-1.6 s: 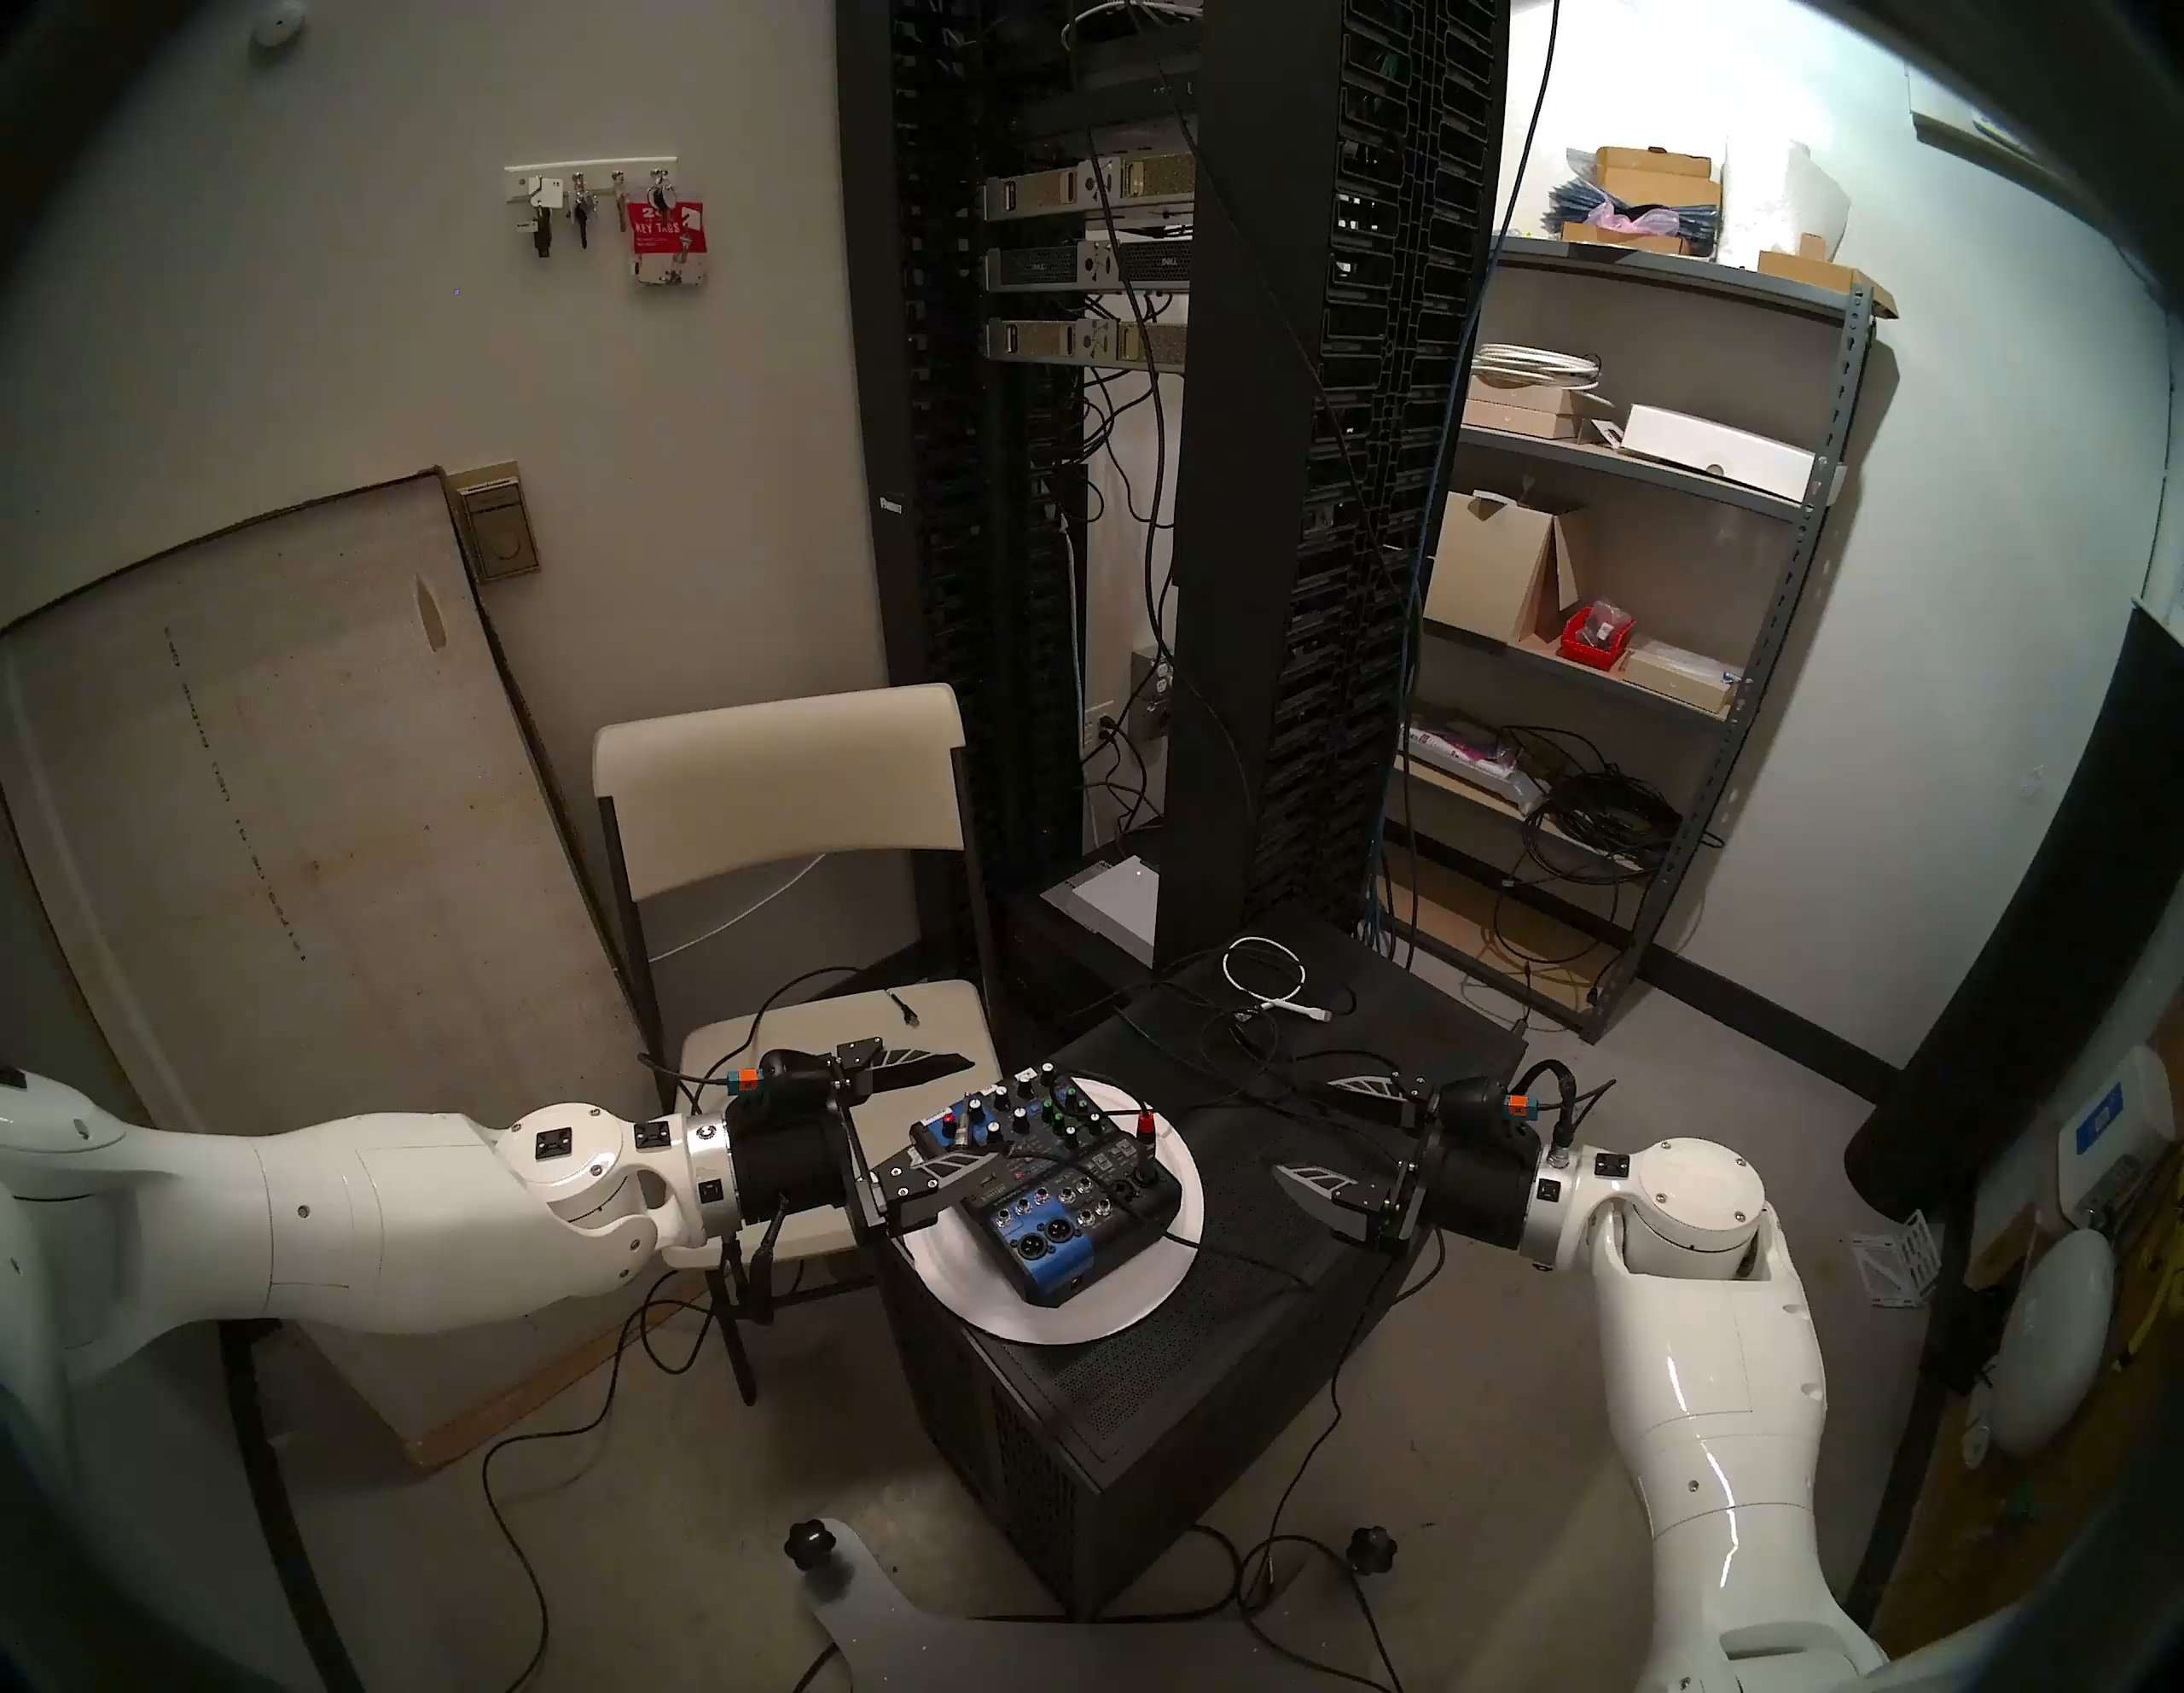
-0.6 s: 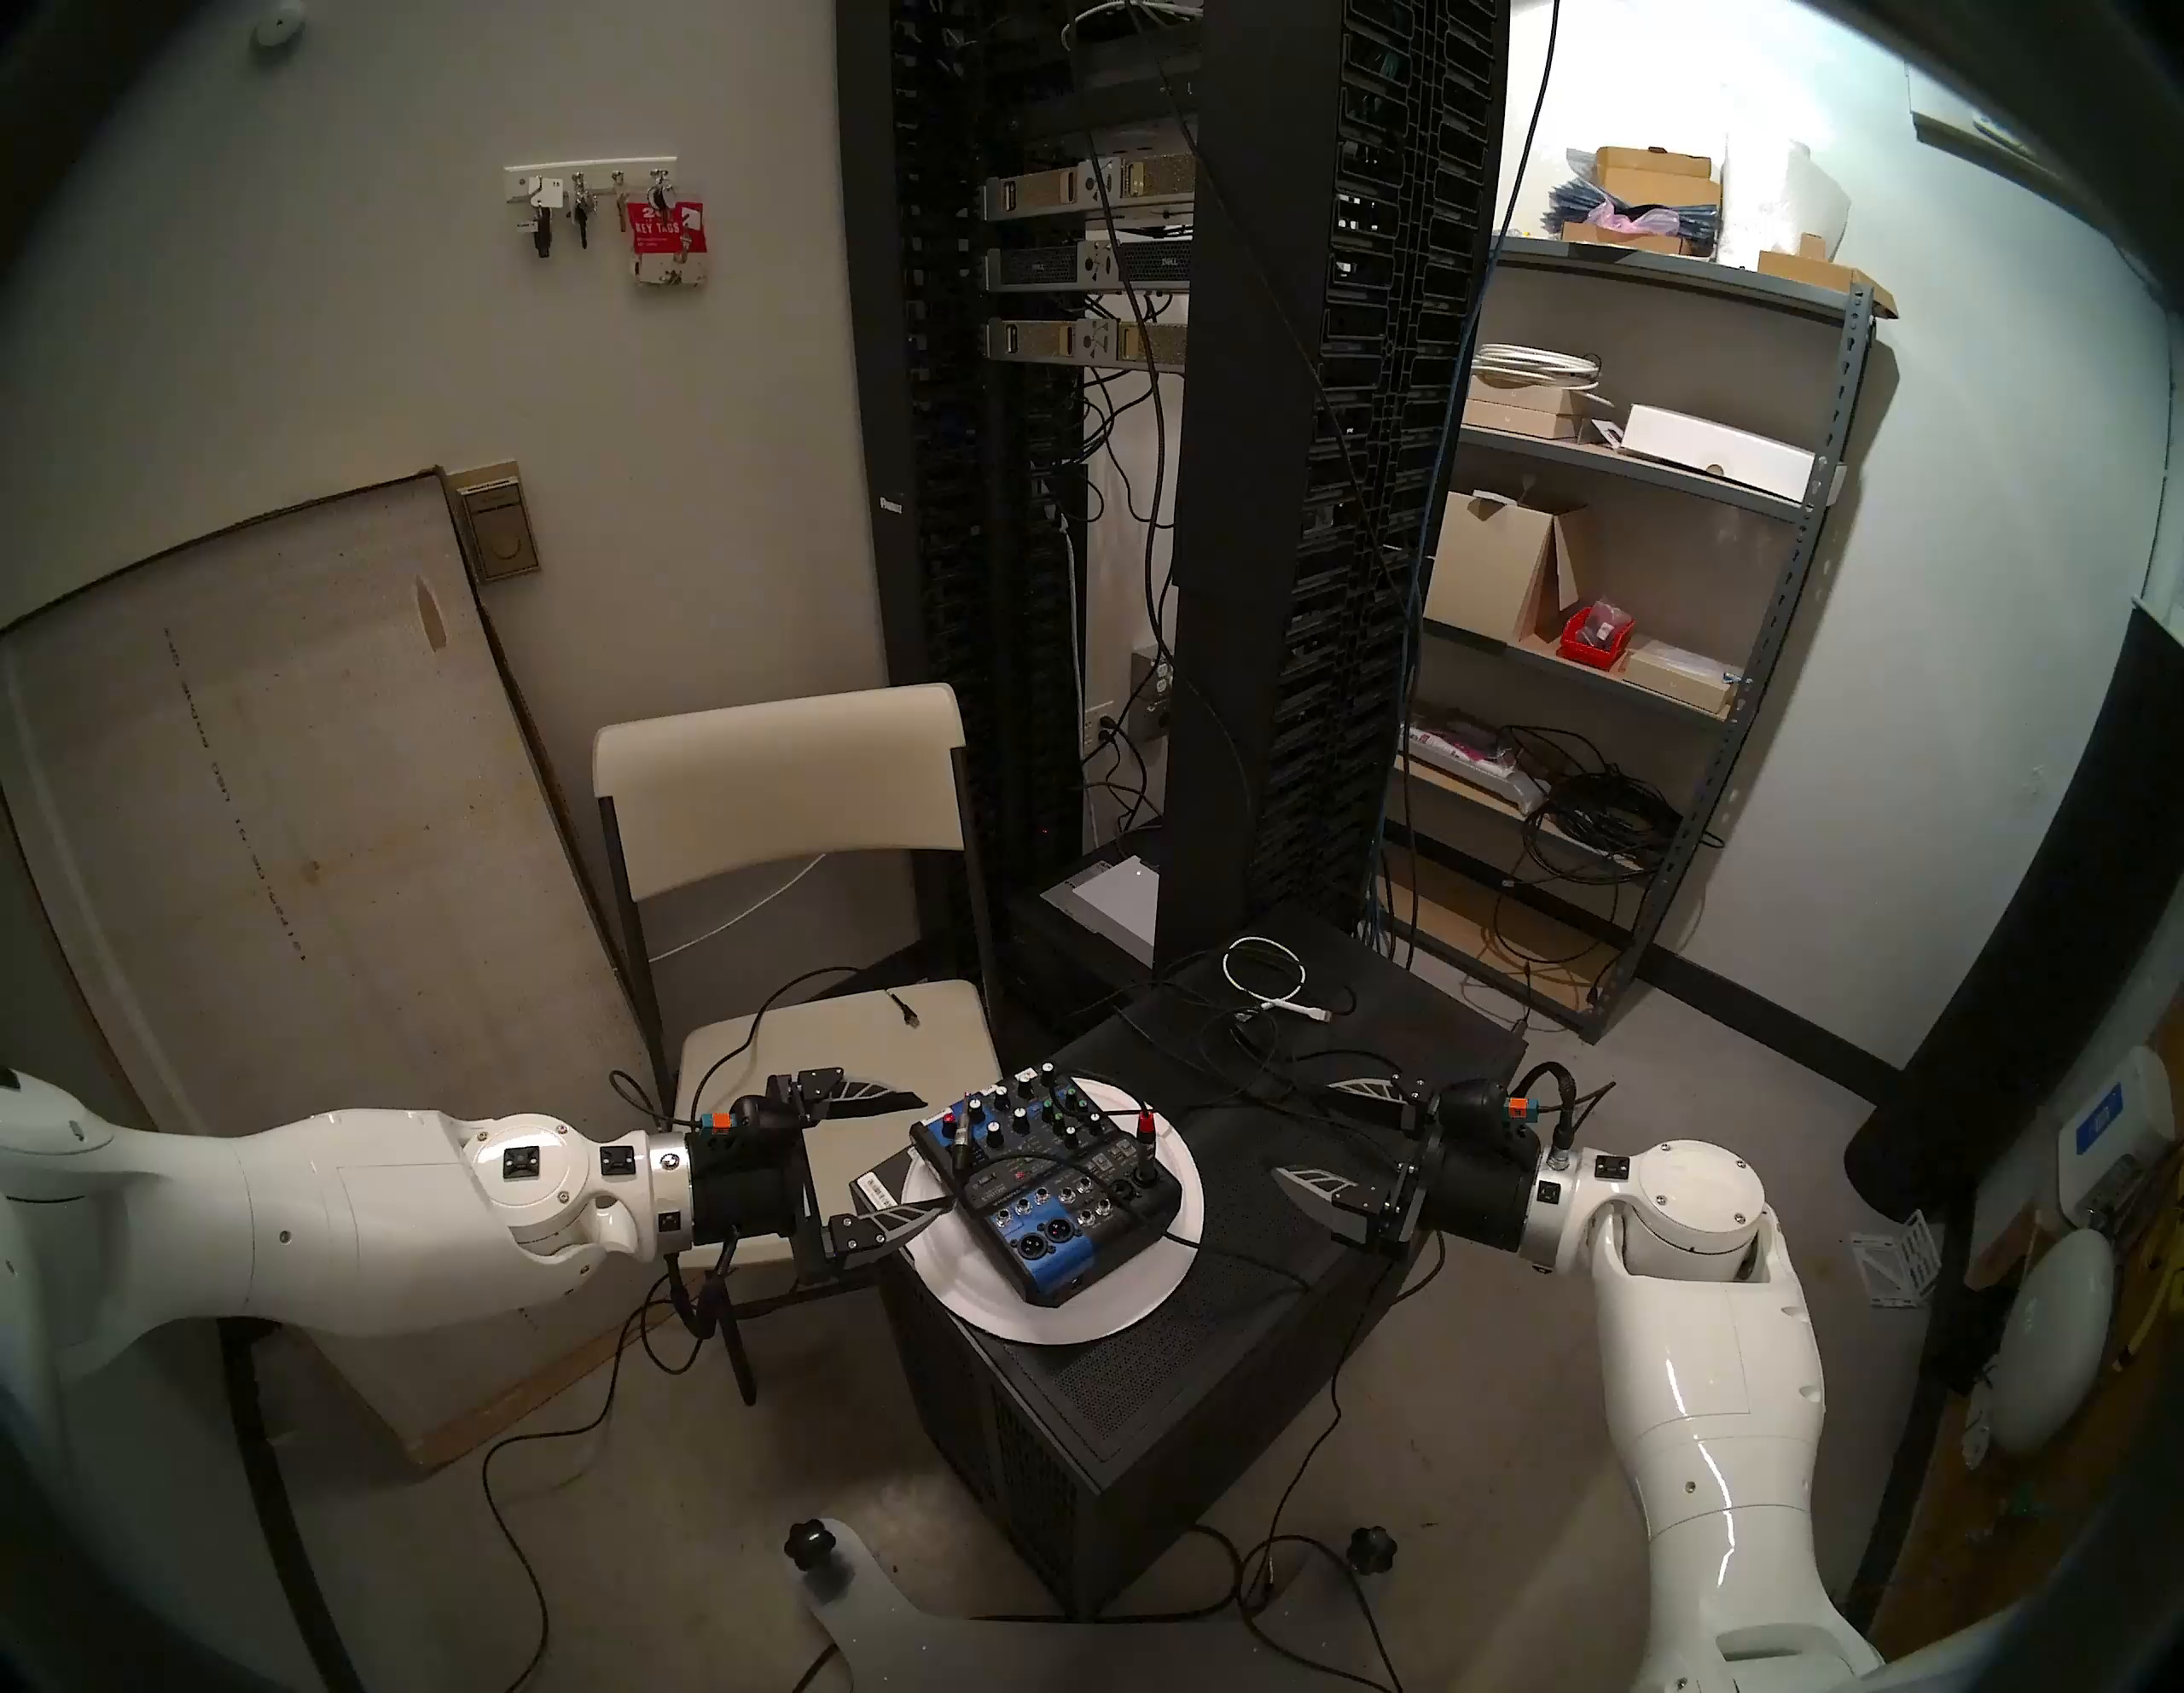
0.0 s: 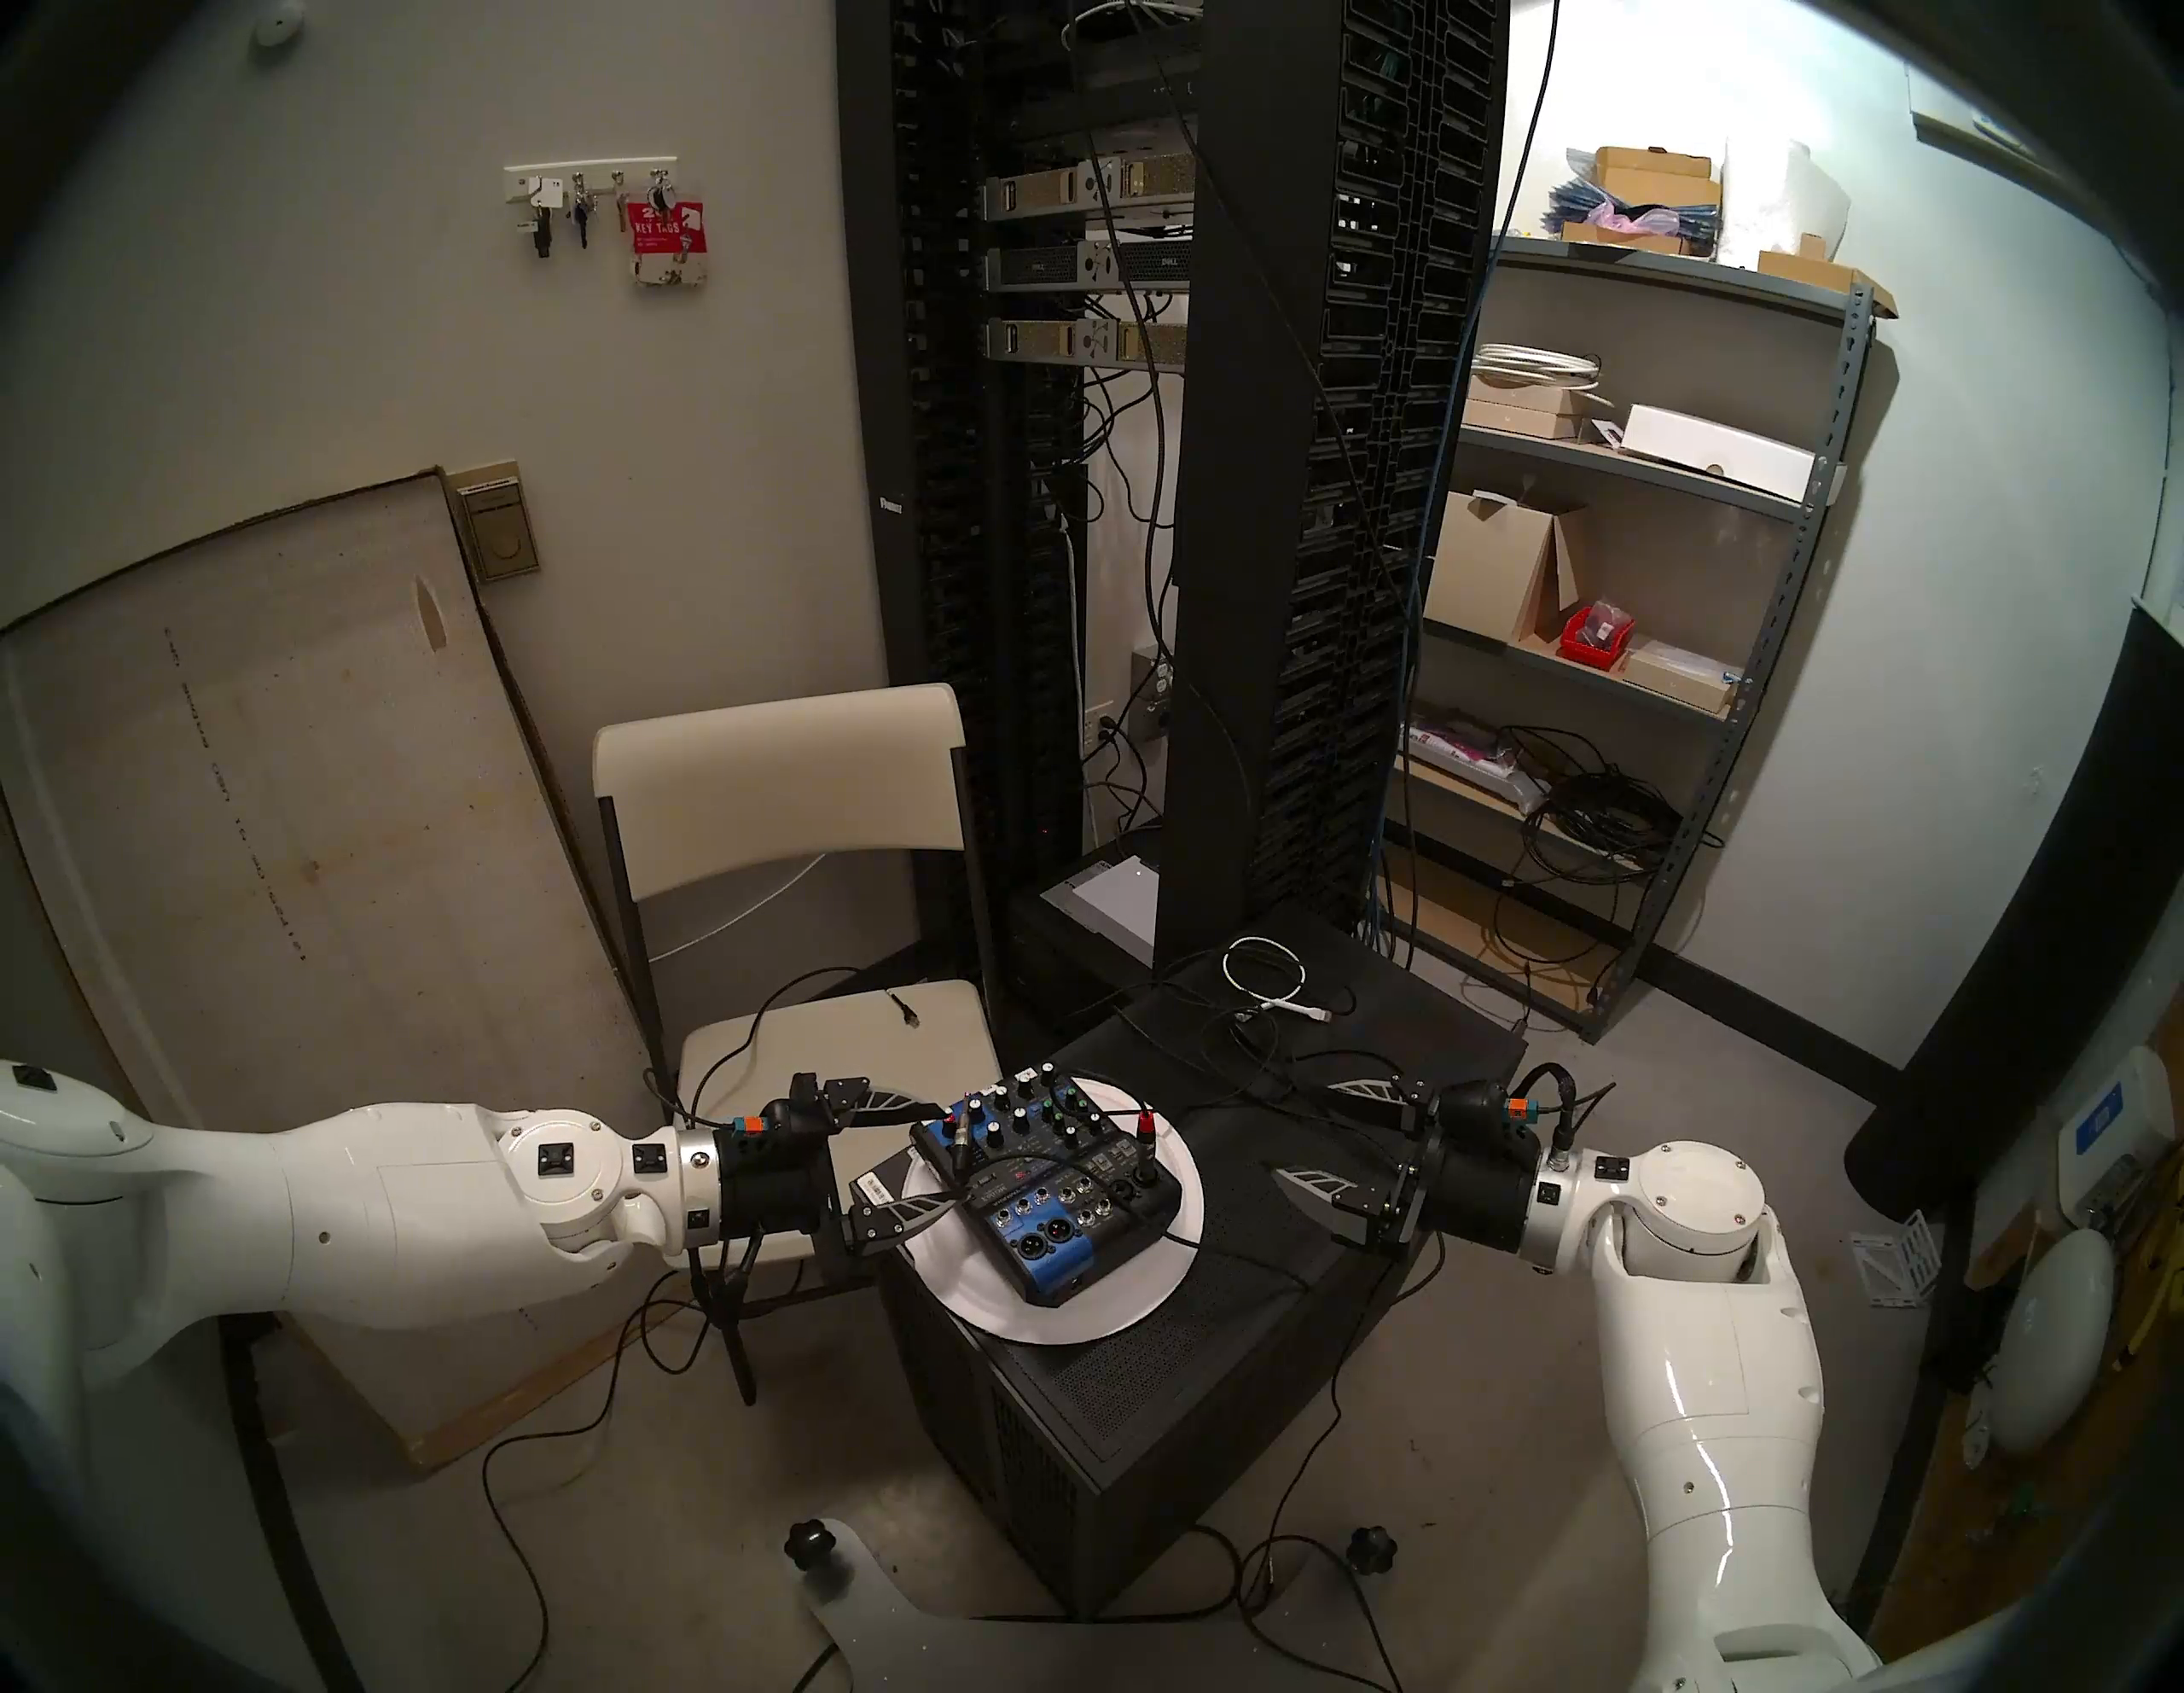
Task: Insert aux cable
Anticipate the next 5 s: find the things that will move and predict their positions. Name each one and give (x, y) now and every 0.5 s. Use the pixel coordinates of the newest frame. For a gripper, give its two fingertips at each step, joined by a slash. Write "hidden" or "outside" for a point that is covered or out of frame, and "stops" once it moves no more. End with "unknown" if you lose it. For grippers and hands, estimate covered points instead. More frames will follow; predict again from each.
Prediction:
black aux cable: (1187, 1202) (1187, 1202) (1187, 1202) (1187, 1202) (1187, 1202) (1186, 1198) (1184, 1190) (1181, 1183) (1177, 1171) stops
robot's left gripper: (938, 1104)/(966, 1194) (951, 1115)/(972, 1185) (971, 1129)/(985, 1177) (980, 1130)/(995, 1183) (987, 1143)/(997, 1177) (995, 1154)/(996, 1158) (992, 1140)/(993, 1144) (993, 1106)/(993, 1109) (986, 1074)/(986, 1077) (1014, 1062)/(1015, 1066) (1046, 1055)/(1047, 1057)
robot's right gripper: (1304, 1094)/(1266, 1159) (1304, 1095)/(1266, 1160) (1304, 1095)/(1266, 1161) (1304, 1096)/(1266, 1161) (1304, 1096)/(1265, 1162) (1304, 1097)/(1265, 1162) (1304, 1096)/(1265, 1162) (1304, 1096)/(1265, 1161) (1304, 1096)/(1265, 1161) (1290, 1104)/(1254, 1174) (1266, 1121)/(1241, 1199)

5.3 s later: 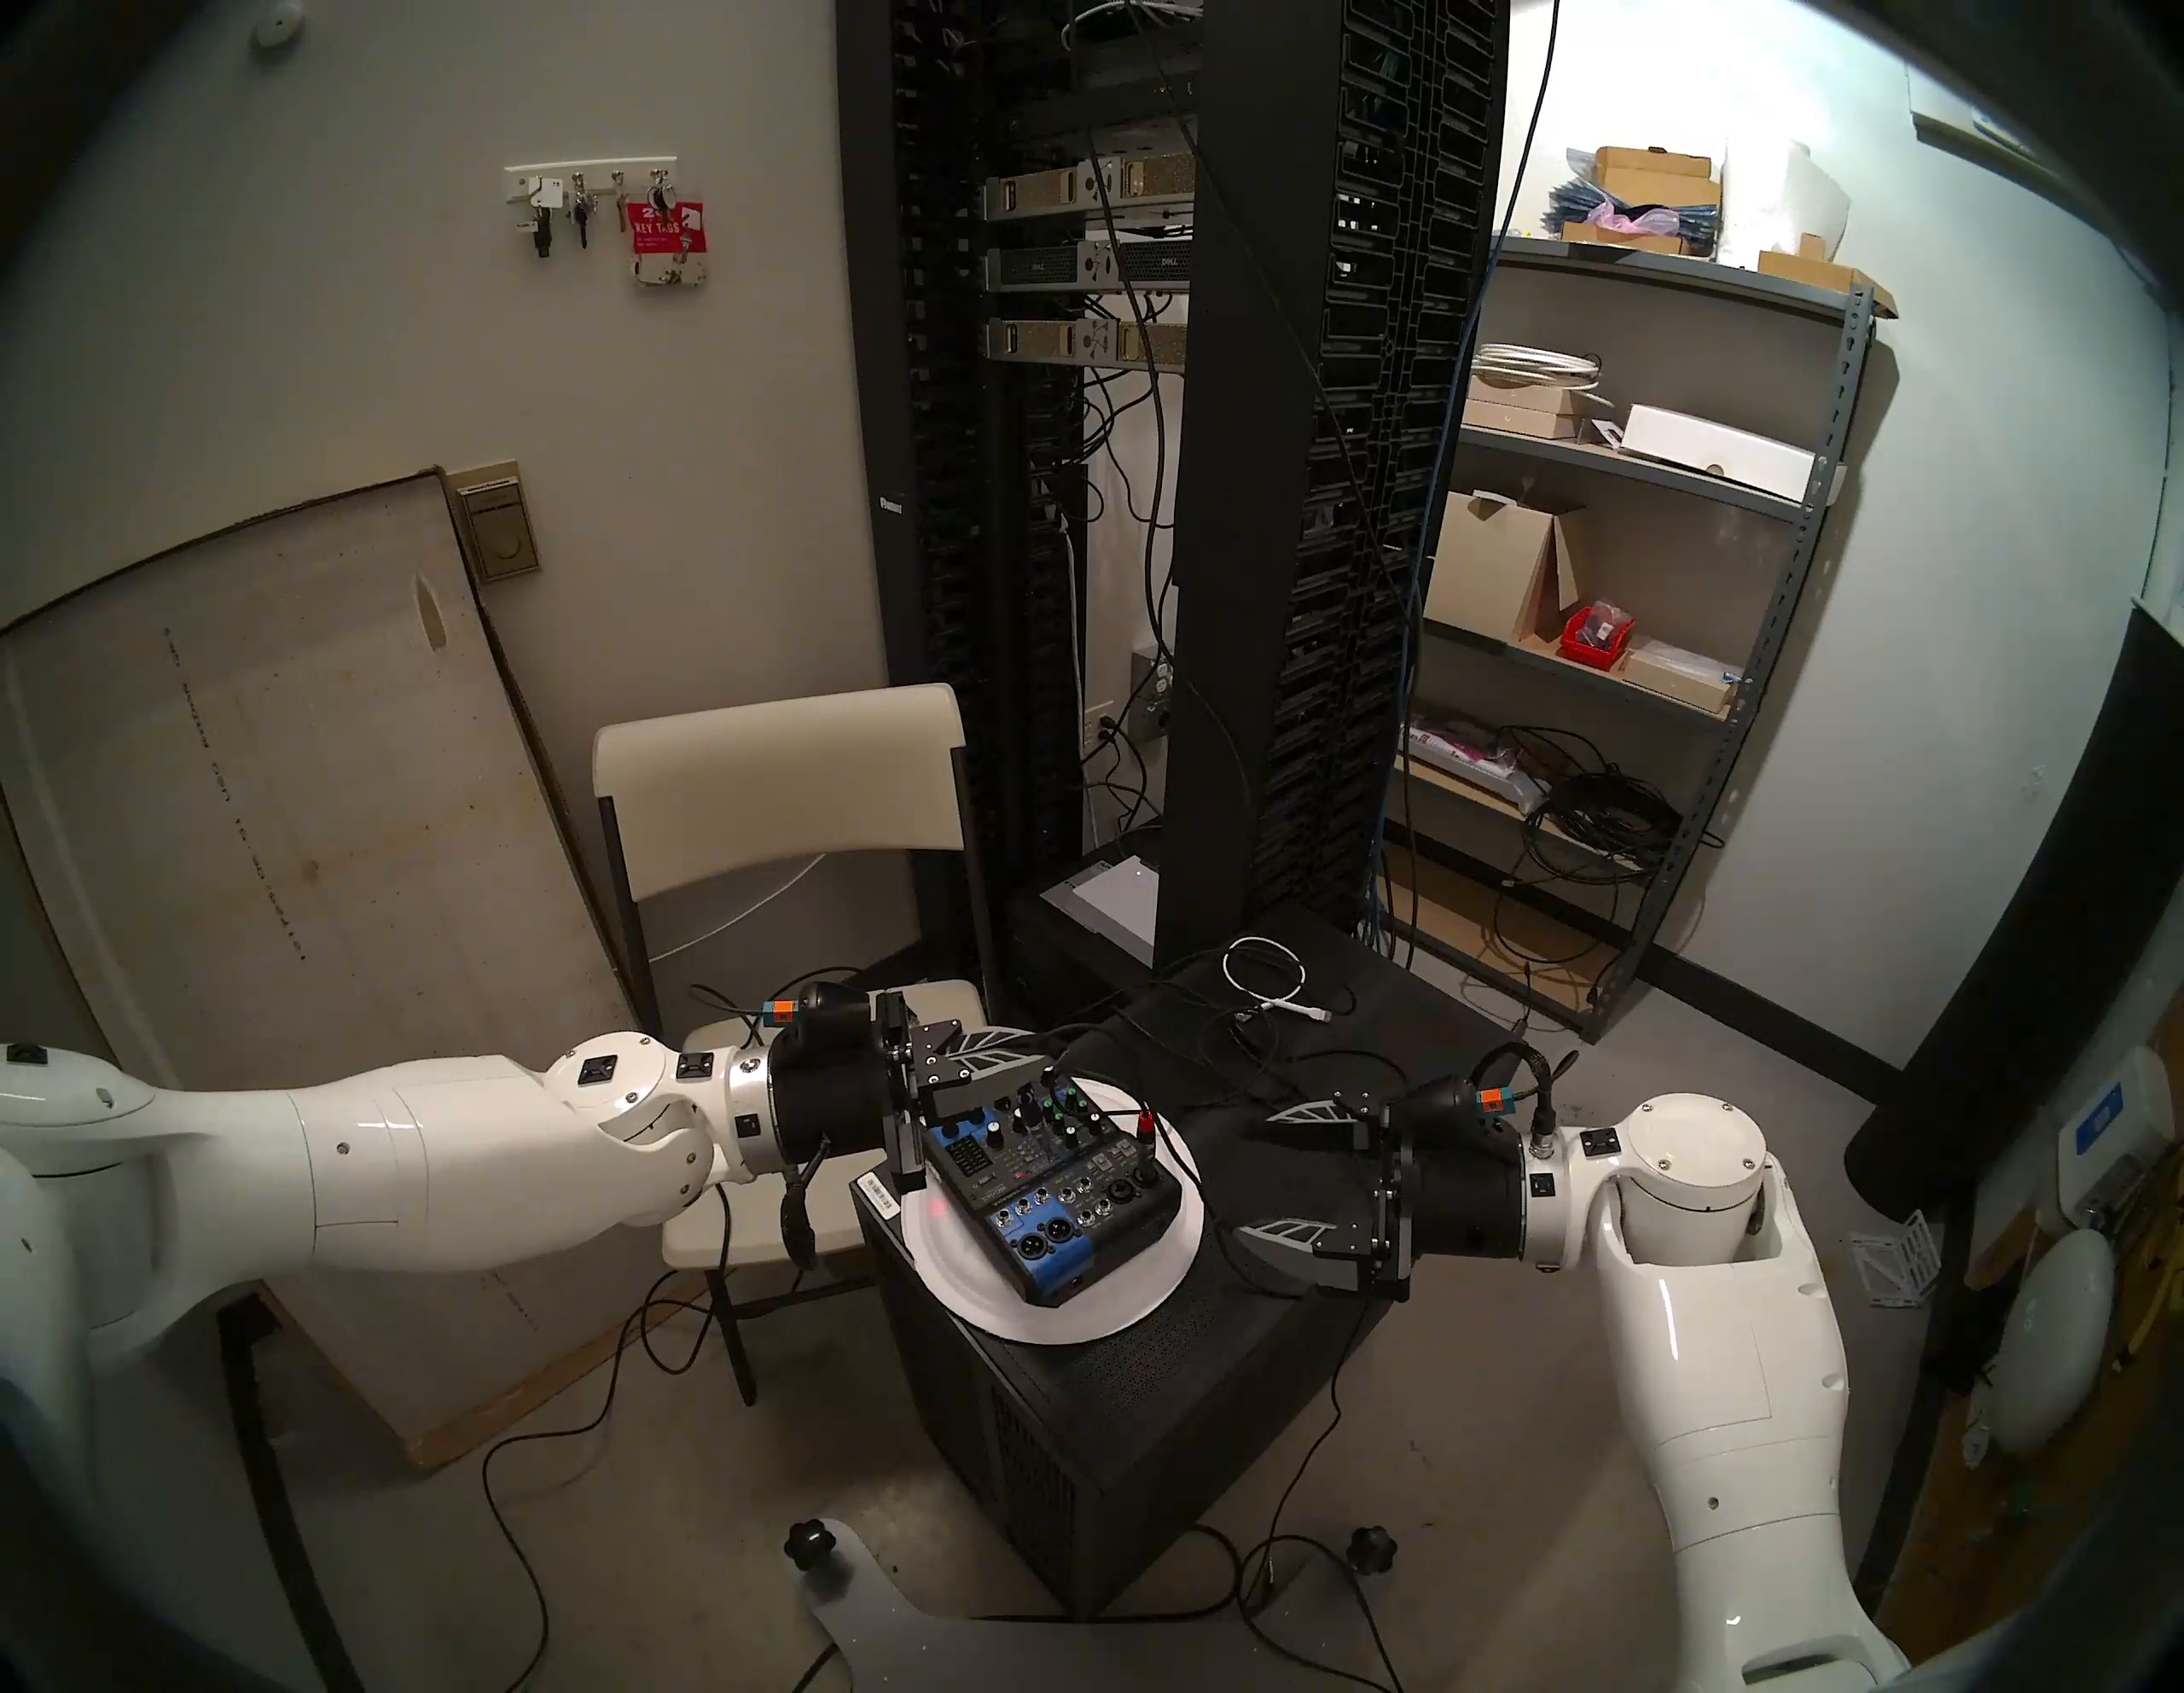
black aux cable: (1184, 1154) (1194, 1154) (1208, 1161) (1220, 1164) (1231, 1166) stops
robot's left gripper: (1054, 1043)/(1055, 1047) (1082, 1040)/(1083, 1043) (1121, 1065)/(1122, 1068) (1145, 1088)/(1145, 1091) (1173, 1099)/(1173, 1102) (1192, 1108)/(1193, 1111) (1211, 1122)/(1211, 1125) (1217, 1126)/(1218, 1129) (1217, 1127)/(1218, 1130) (1219, 1128)/(1219, 1131) (1205, 1104)/(1212, 1149)
robot's right gripper: (1246, 1133)/(1225, 1218) (1231, 1140)/(1218, 1232) (1210, 1152)/(1200, 1248) (1193, 1157)/(1185, 1254) (1186, 1154)/(1176, 1241) (1175, 1152)/(1160, 1232) (1167, 1155)/(1152, 1231) (1159, 1180)/(1152, 1217) (1161, 1182)/(1155, 1212) (1159, 1191)/(1157, 1199) (1161, 1184)/(1160, 1191)

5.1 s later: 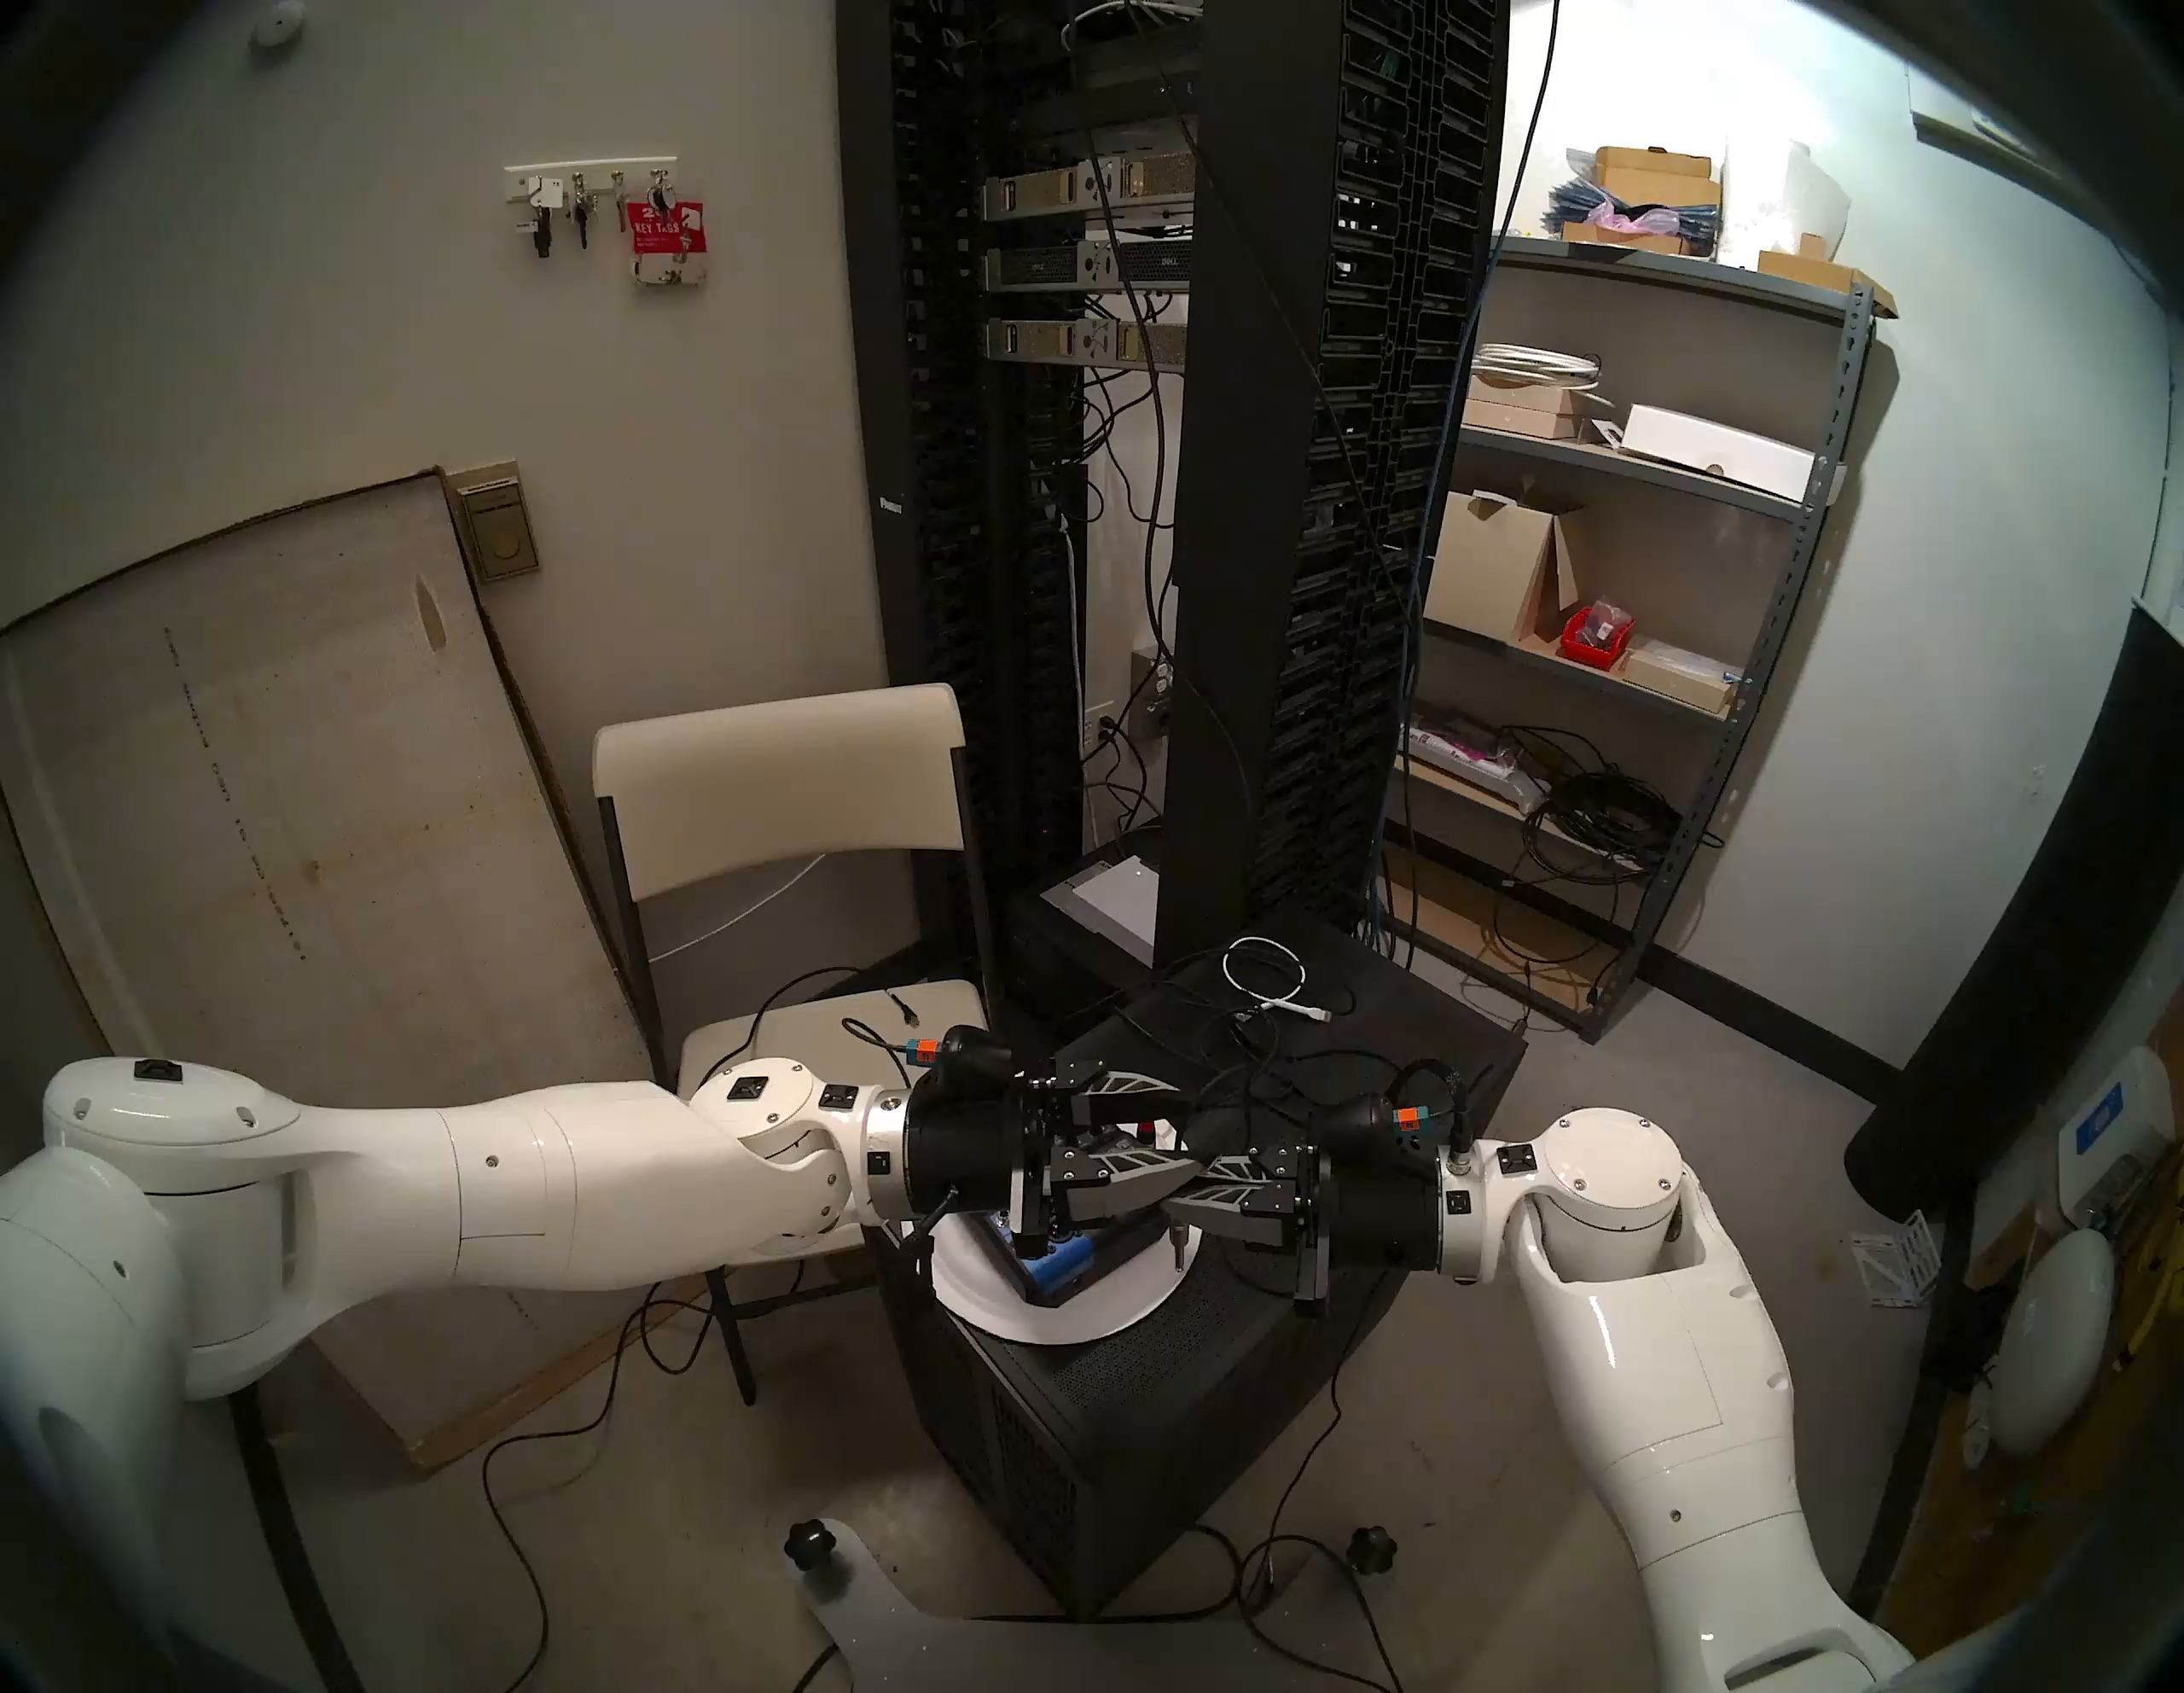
robot's left gripper: (1199, 1100)/(1209, 1153) (1181, 1115)/(1189, 1168) (1177, 1140)/(1183, 1178) (1174, 1147)/(1181, 1191) (1177, 1154)/(1182, 1182) (1162, 1138)/(1167, 1164) (1106, 1109)/(1116, 1160) (1058, 1065)/(1075, 1127) stops
robot's right gripper: (1160, 1183)/(1159, 1190) (1156, 1184)/(1154, 1191) (1155, 1189)/(1153, 1196) (1158, 1186)/(1156, 1194) (1143, 1194)/(1142, 1199) (1119, 1183)/(1118, 1189) (1118, 1151)/(1116, 1156) (1121, 1121)/(1119, 1126) stops

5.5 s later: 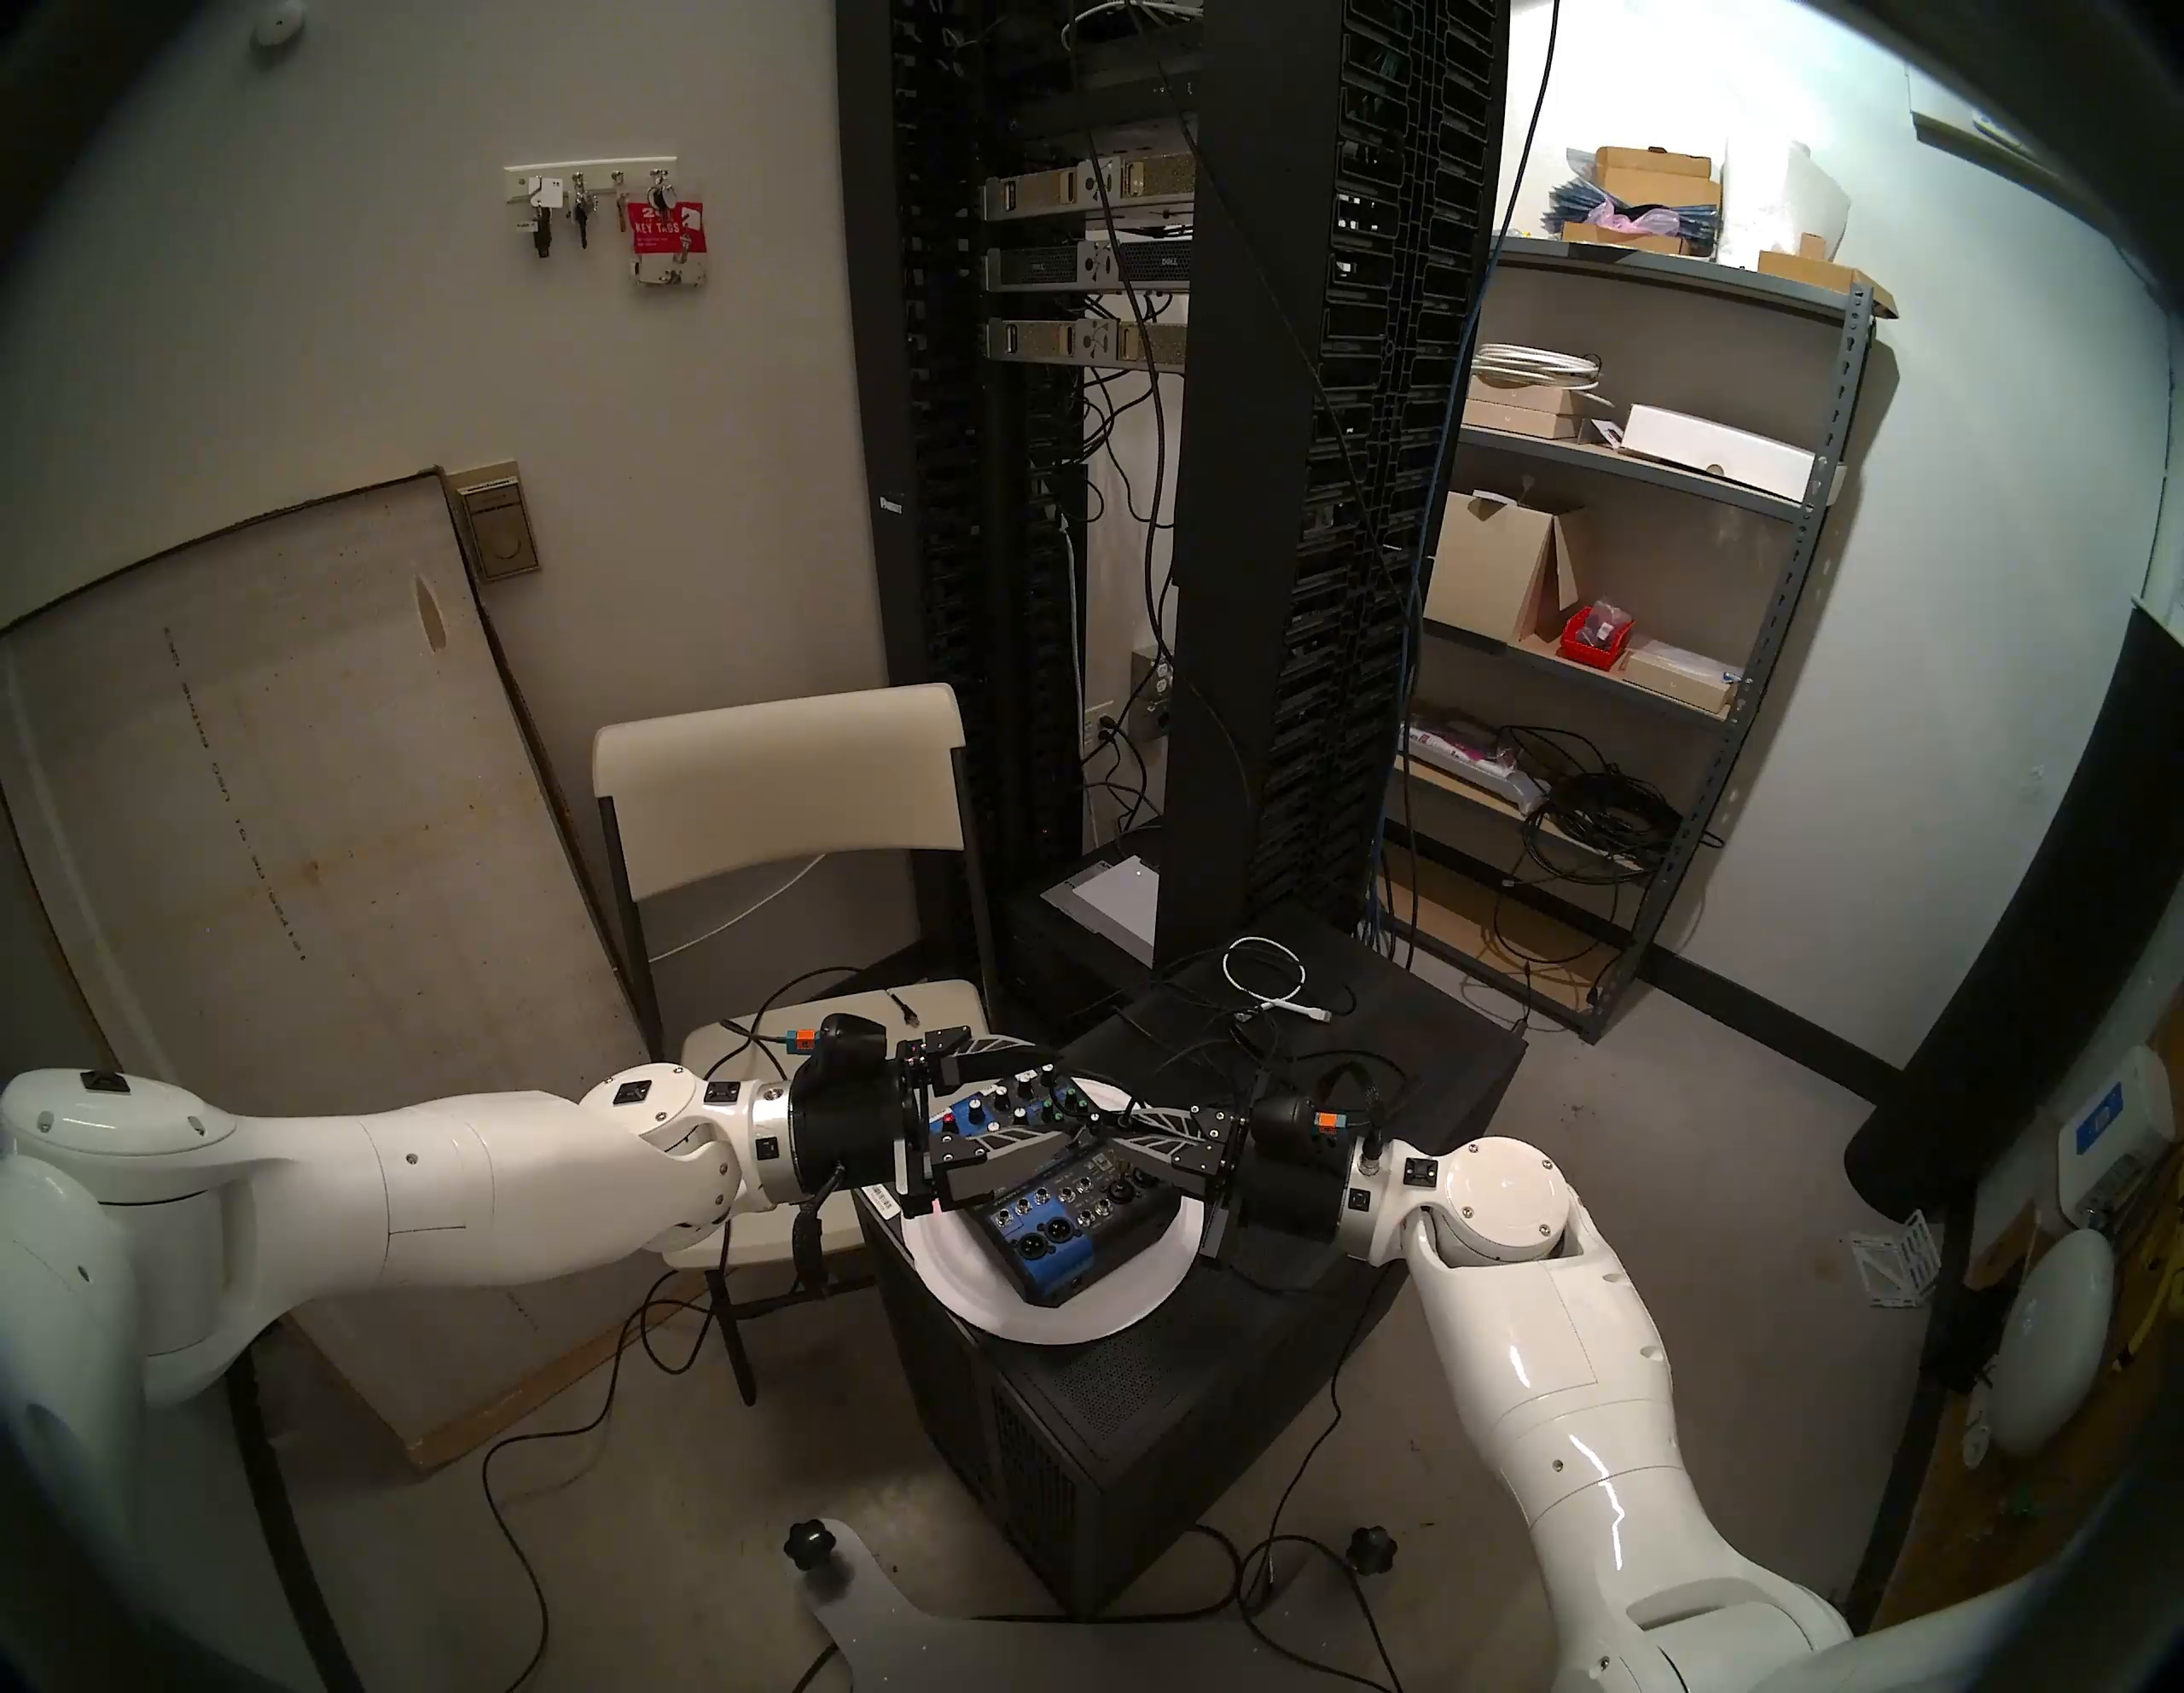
robot's left gripper: (1055, 1055)/(1073, 1120) (1058, 1050)/(1079, 1117) (1096, 1078)/(1116, 1147) (1110, 1091)/(1125, 1138) (1127, 1096)/(1142, 1142) (1137, 1114)/(1147, 1142) stops

